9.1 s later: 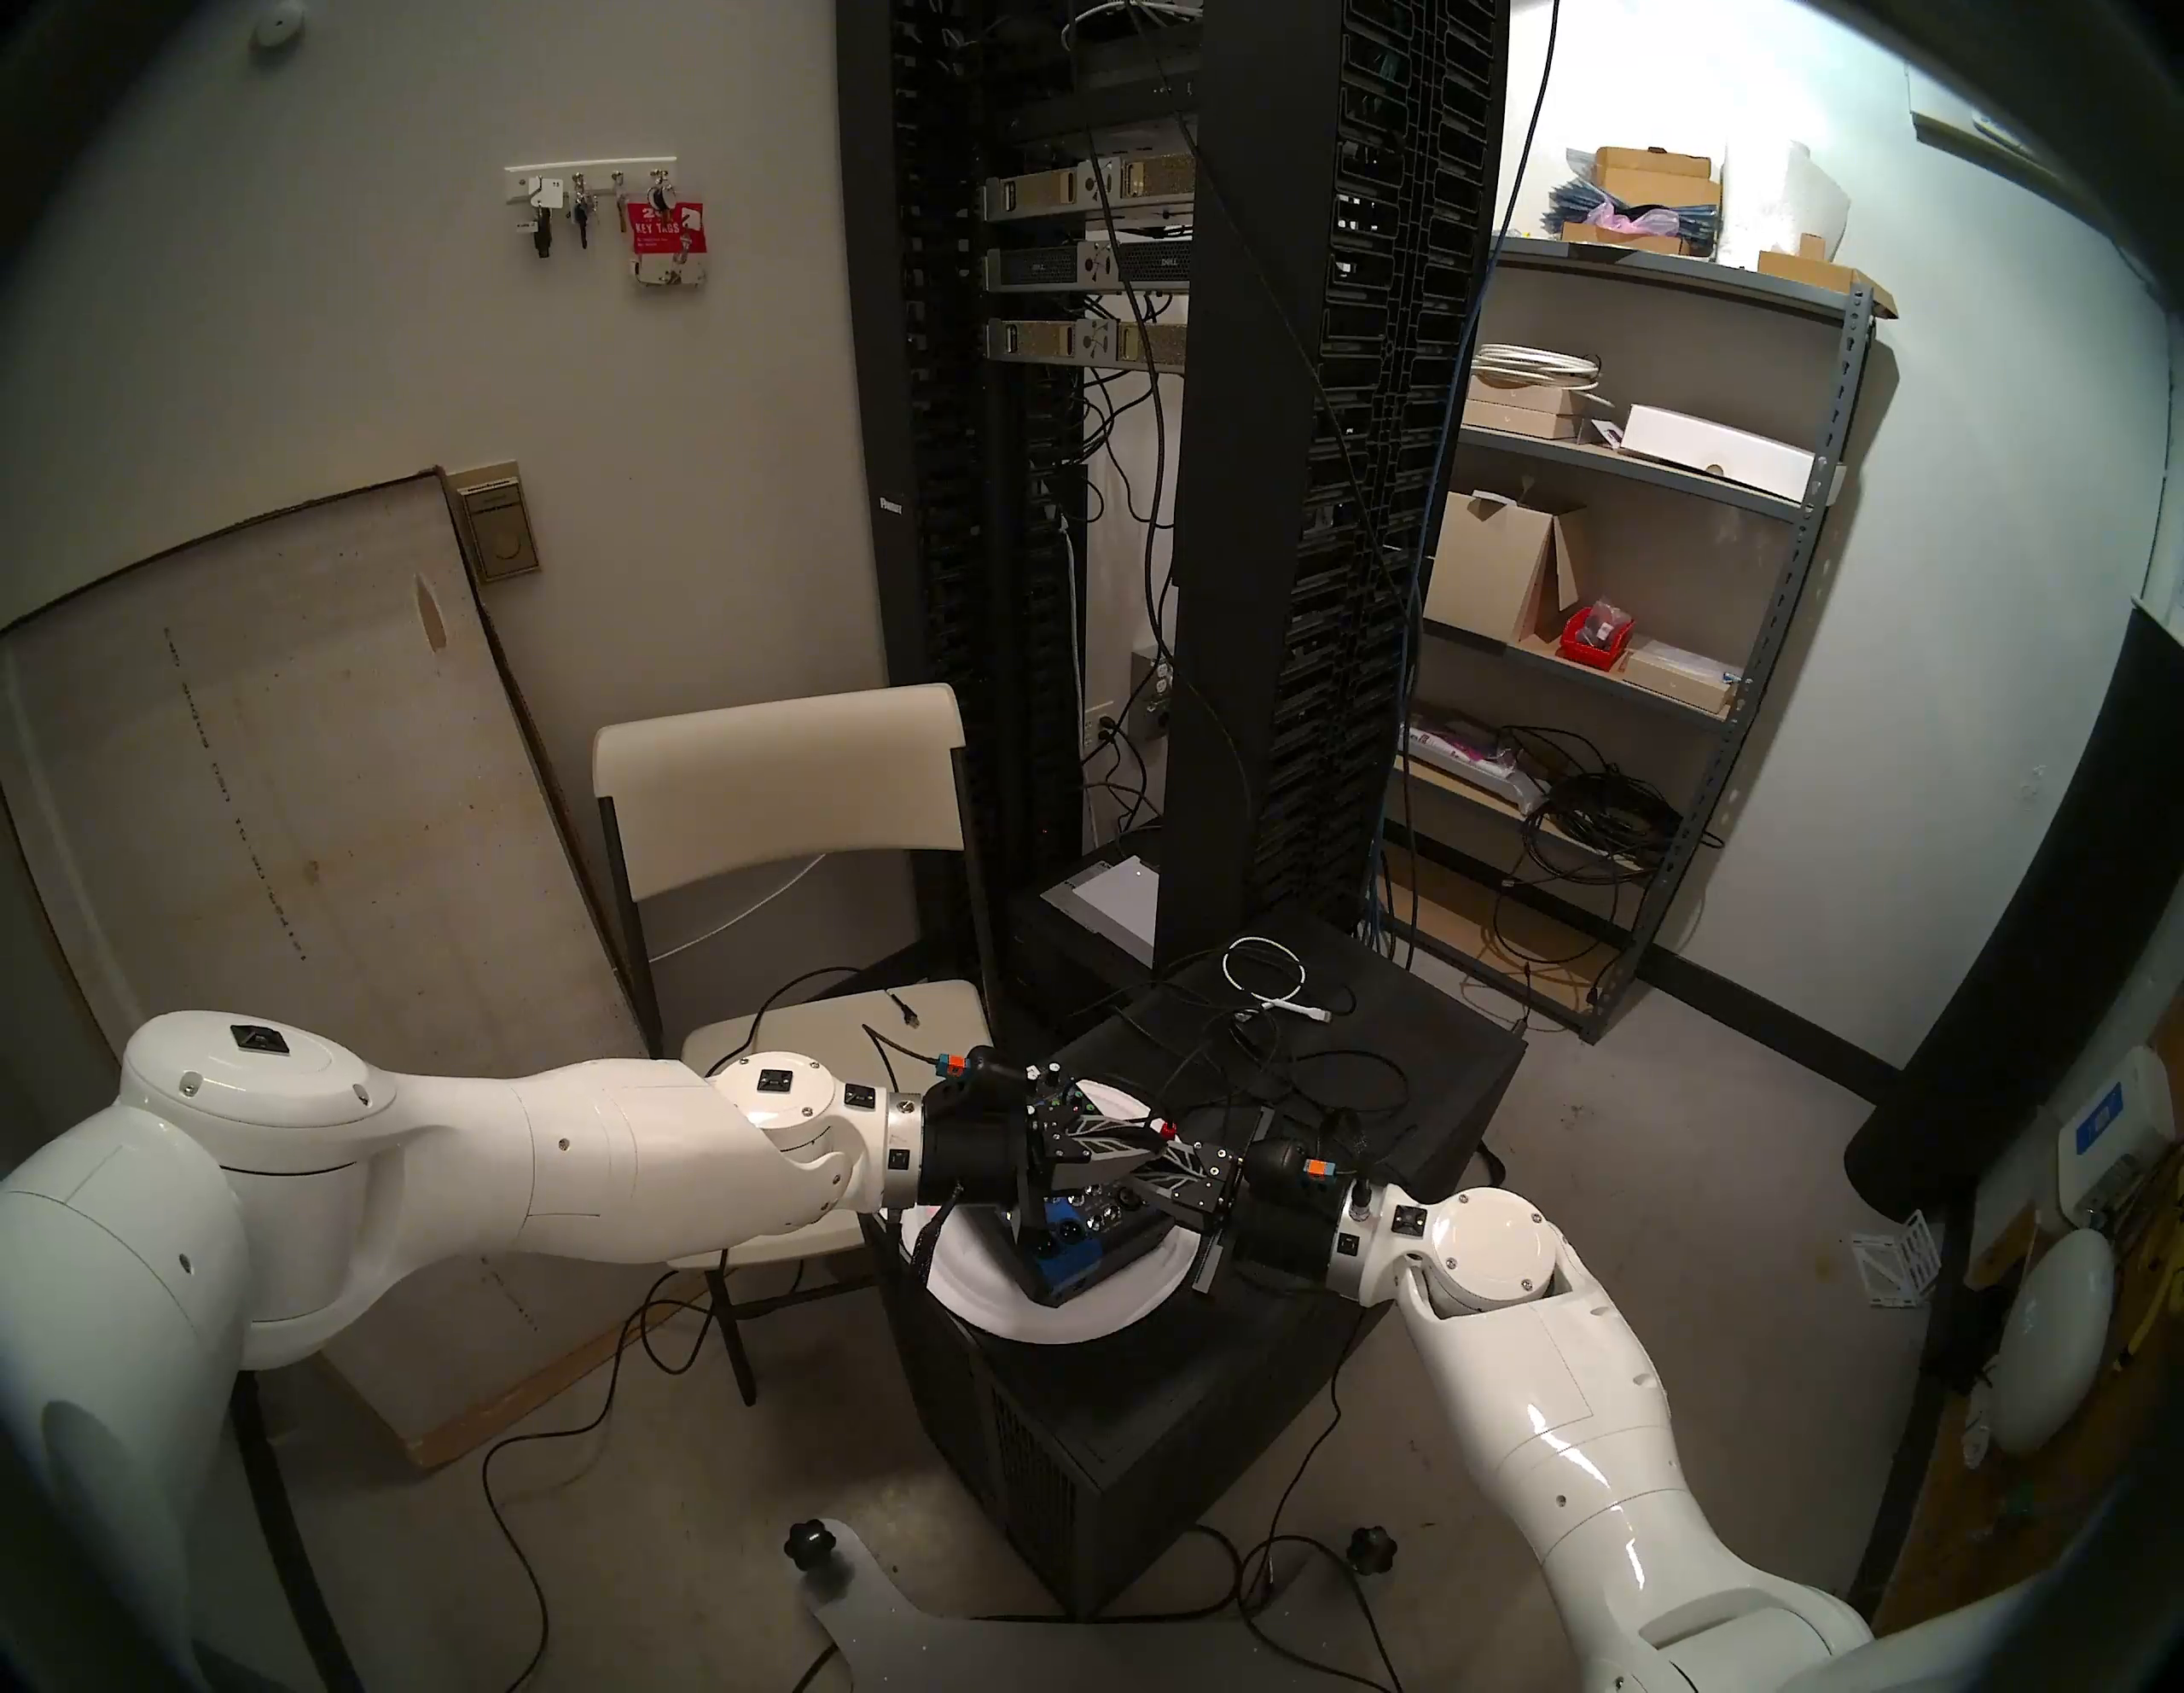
robot's right gripper: (1115, 1155)/(1112, 1160) (1113, 1159)/(1111, 1163) (1114, 1163)/(1112, 1167) (1126, 1172)/(1118, 1188) (1142, 1179)/(1129, 1206) (1141, 1204)/(1125, 1241) (1171, 1156)/(1146, 1213) (1154, 1168)/(1140, 1200) (1159, 1143)/(1129, 1205) (1147, 1146)/(1126, 1189) (1144, 1143)/(1124, 1183)

